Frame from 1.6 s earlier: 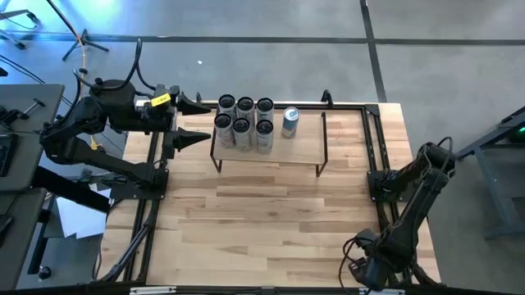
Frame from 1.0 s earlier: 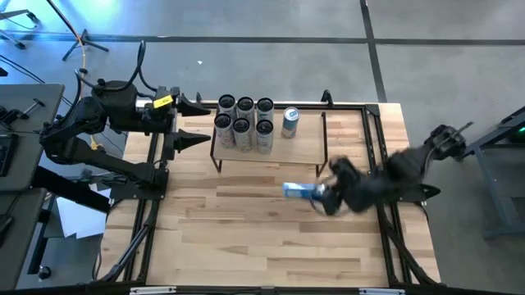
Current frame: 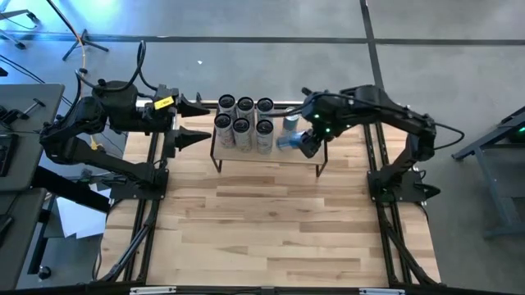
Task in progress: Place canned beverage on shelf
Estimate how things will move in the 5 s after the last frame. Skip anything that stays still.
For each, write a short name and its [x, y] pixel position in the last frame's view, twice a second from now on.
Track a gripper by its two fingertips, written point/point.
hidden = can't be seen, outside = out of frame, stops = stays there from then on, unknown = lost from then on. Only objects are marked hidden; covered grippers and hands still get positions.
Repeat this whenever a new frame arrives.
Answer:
blue and silver beverage can: [293, 141] [295, 143] [297, 146] [299, 146] [303, 144] [306, 150] [307, 153] [307, 151] stops
robot's left gripper: [210, 113]/[211, 133] [225, 123]/[228, 142] [249, 138]/[255, 158] [271, 146]/[278, 168] [280, 160]/[285, 174] [289, 165]/[289, 165] [295, 160]/[295, 160] [292, 162]/[292, 162] [292, 173]/[292, 173] stops
robot's right gripper: [301, 144]/[310, 135] [304, 147]/[313, 139] [305, 147]/[313, 139] [309, 147]/[316, 137] [311, 147]/[319, 138] [314, 154]/[322, 146] [314, 153]/[322, 145] [313, 154]/[322, 145] [314, 153]/[322, 143] [314, 149]/[323, 141] [312, 149]/[322, 140]

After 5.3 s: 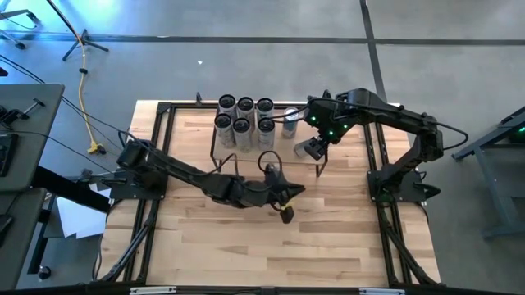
blue and silver beverage can: [307, 147] [311, 152] [302, 161] [294, 170] [288, 174] [287, 175] [288, 175] [287, 175] [285, 167] [285, 158] [291, 162]
robot's left gripper: [303, 188]/[303, 188] [294, 178]/[294, 179] [279, 169]/[282, 188] [280, 163]/[285, 187] [279, 171]/[283, 194] [278, 173]/[282, 190] [279, 176]/[281, 186] [278, 177]/[280, 187] [281, 176]/[284, 186] [284, 165]/[288, 173] [291, 169]/[296, 176]
robot's right gripper: [313, 150]/[323, 141] [320, 152]/[327, 142] [313, 166]/[319, 155] [305, 173]/[310, 161] [297, 178]/[300, 166] [296, 181]/[299, 168] [298, 177]/[301, 163] [300, 179]/[303, 161] [327, 154]/[336, 136] [311, 176]/[315, 163] [309, 169]/[310, 159]

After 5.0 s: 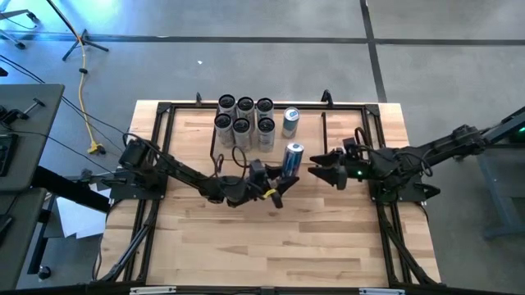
blue and silver beverage can: [291, 162] [290, 157] [290, 153] [292, 157] [293, 157] [298, 156] [296, 151] [292, 145] [290, 144] stops
robot's left gripper: [291, 169]/[296, 176] [288, 162]/[294, 169] [288, 160]/[294, 167] [290, 163]/[296, 171] [291, 164]/[297, 173] [292, 169]/[298, 180] [273, 166]/[279, 180] [253, 154]/[256, 170] [230, 137]/[232, 155] [230, 150]/[226, 169] [218, 142]/[213, 162]
robot's right gripper: [309, 169]/[310, 159] [297, 167]/[304, 158] [285, 159]/[300, 149] [285, 157]/[300, 150] [288, 156]/[296, 152] [290, 156]/[298, 151] [294, 149]/[303, 144] [285, 144]/[295, 139] [284, 145]/[294, 139] [282, 146]/[292, 140] [280, 145]/[290, 139]

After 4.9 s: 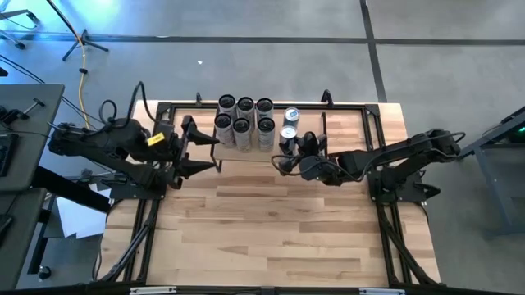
blue and silver beverage can: [287, 142] [293, 137] [300, 134] [305, 134] [309, 136] [310, 140] [313, 143] [316, 146] [313, 146] [304, 145] [296, 144]
robot's left gripper: [220, 143]/[215, 163] [210, 127]/[209, 145] [209, 119]/[211, 136] [182, 109]/[184, 124] [199, 124]/[199, 136] [196, 119]/[195, 129] [193, 116]/[192, 125] [193, 115]/[191, 123] stops
robot's right gripper: [281, 144]/[290, 138] [280, 147]/[289, 140] [296, 133]/[306, 126] [301, 134]/[312, 127] [301, 137]/[311, 130] [306, 143]/[316, 135] [323, 151]/[333, 143] [318, 153]/[325, 144] [299, 152]/[307, 143] [292, 142]/[301, 134] [291, 141]/[300, 134]

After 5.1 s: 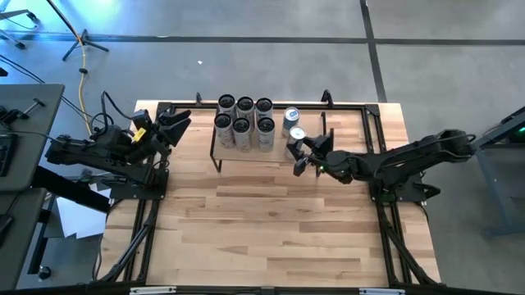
robot's right gripper: [288, 143]/[297, 136] [287, 143]/[296, 135] [285, 145]/[295, 137] [285, 144]/[295, 134] [284, 141]/[294, 131] [283, 140]/[294, 130] [282, 142]/[297, 127] [288, 138]/[303, 123] [295, 139]/[305, 123] [311, 134]/[319, 119] [308, 155]/[311, 137]

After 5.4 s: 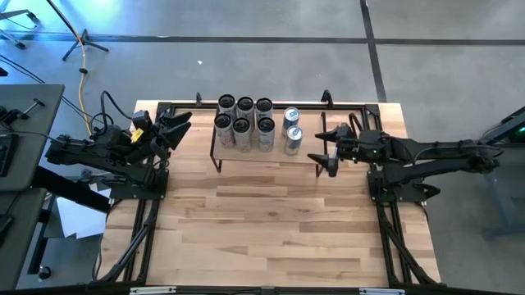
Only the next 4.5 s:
robot's right gripper: [308, 154]/[314, 137] [307, 135]/[307, 134] [302, 133]/[302, 133] [301, 136]/[301, 136] [299, 141]/[299, 141] [299, 143]/[299, 143] [298, 149]/[298, 149] [289, 159]/[289, 159] [287, 157]/[287, 157] [288, 148]/[288, 148]

